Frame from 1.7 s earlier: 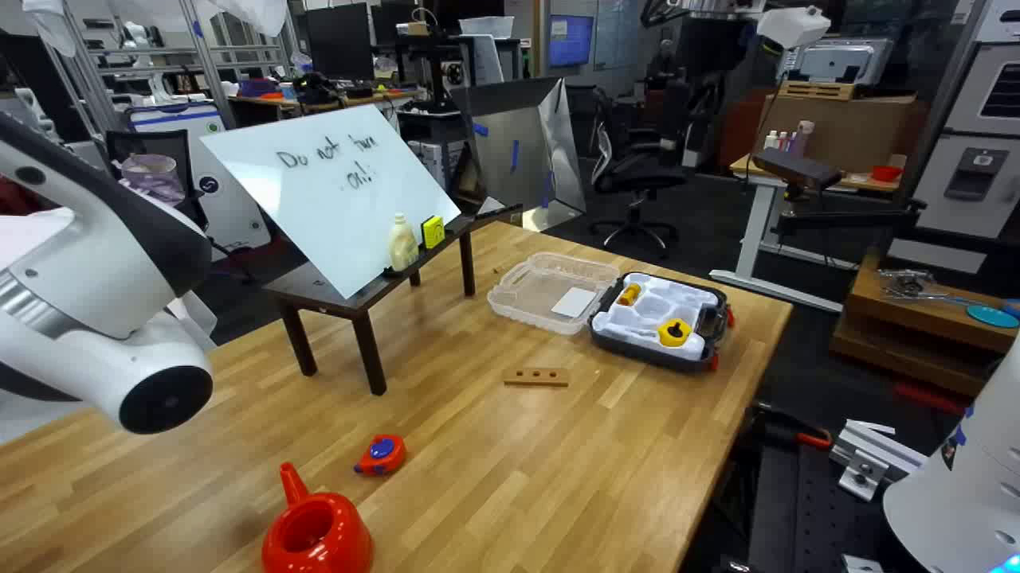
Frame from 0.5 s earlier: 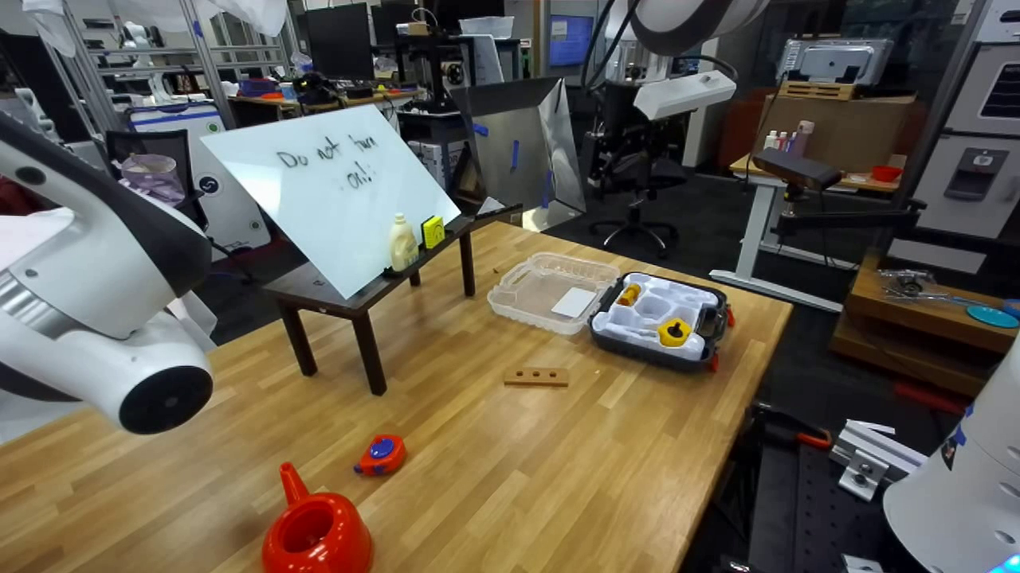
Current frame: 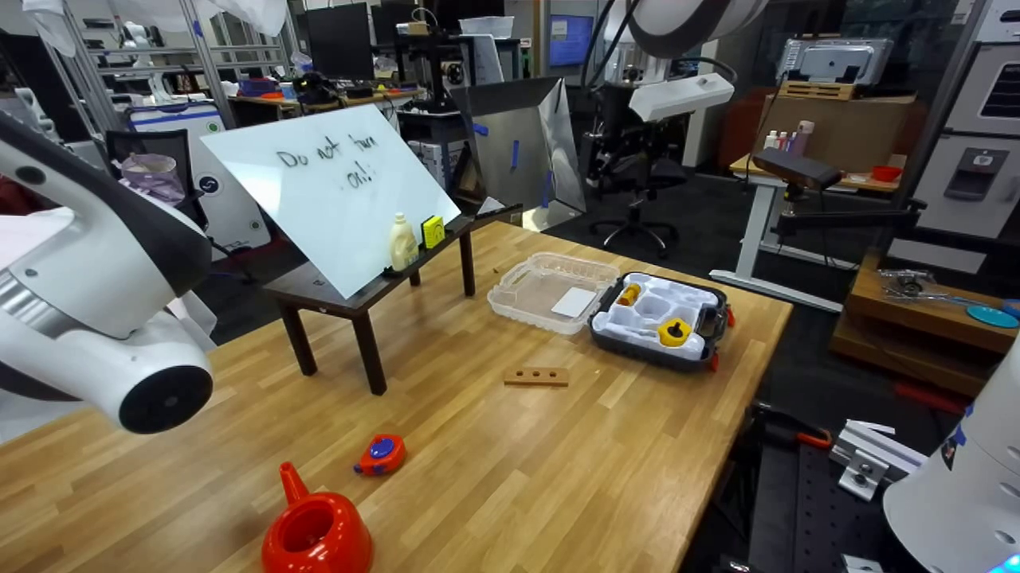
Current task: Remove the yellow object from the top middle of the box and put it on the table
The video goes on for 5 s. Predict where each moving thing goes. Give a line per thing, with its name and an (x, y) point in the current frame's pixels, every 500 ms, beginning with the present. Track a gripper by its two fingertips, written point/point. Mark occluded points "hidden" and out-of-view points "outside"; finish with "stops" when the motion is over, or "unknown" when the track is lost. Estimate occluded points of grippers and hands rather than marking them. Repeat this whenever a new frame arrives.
gripper: (639, 185)/(596, 198) (639, 195)/(591, 201) (637, 200)/(590, 205) (634, 209)/(586, 211) (639, 230)/(595, 226) (641, 231)/(599, 227) (642, 234)/(600, 231) (653, 259)/(612, 257) (652, 274)/(612, 272) (651, 276)/(611, 273) (643, 289)/(605, 283)

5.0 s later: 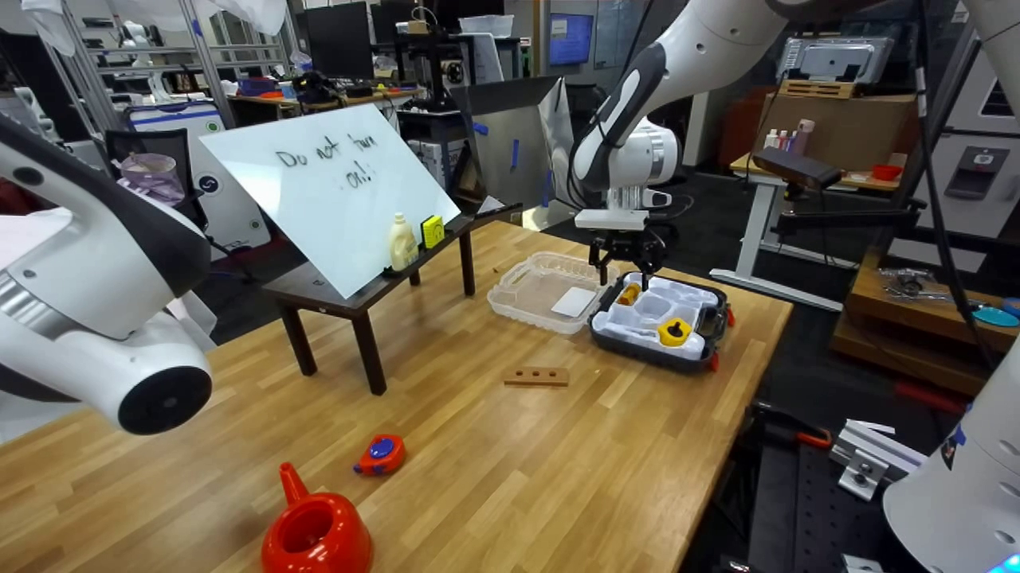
gripper: (643, 289)/(605, 283) (646, 292)/(610, 286) (647, 291)/(611, 285) (648, 288)/(612, 283) (657, 293)/(620, 288) (661, 298)/(622, 294) stops

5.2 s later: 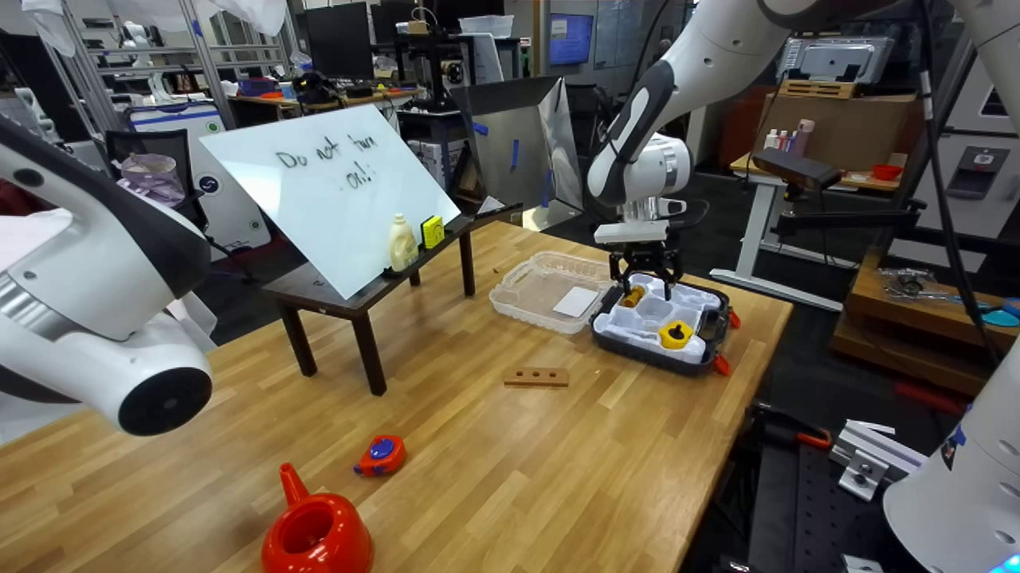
yellow toy bolt: (633, 294) (639, 297) (646, 299) (641, 290) (632, 289) (623, 291) (614, 293) (626, 303) (625, 305) (590, 327) (566, 377)
gripper: (666, 298)/(629, 296) (656, 302)/(638, 301) (649, 302)/(642, 301) (644, 293)/(637, 293) (640, 282)/(632, 282) (627, 283)/(618, 283) (615, 292)/(606, 293) (627, 302)/(618, 304) (627, 303)/(618, 305) (590, 325)/(582, 328) (570, 373)/(564, 380)

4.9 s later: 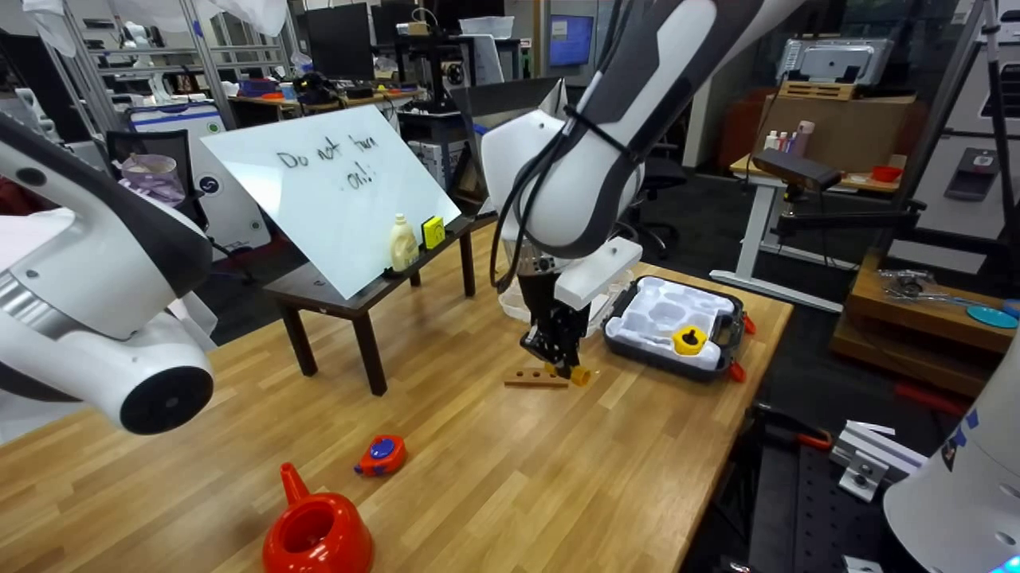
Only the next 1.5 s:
yellow toy bolt: (567, 372) (559, 406) (558, 422) (579, 438)
gripper: (570, 366)/(564, 373) (565, 406)/(559, 413) (562, 418)/(556, 425) (573, 419)/(563, 430)

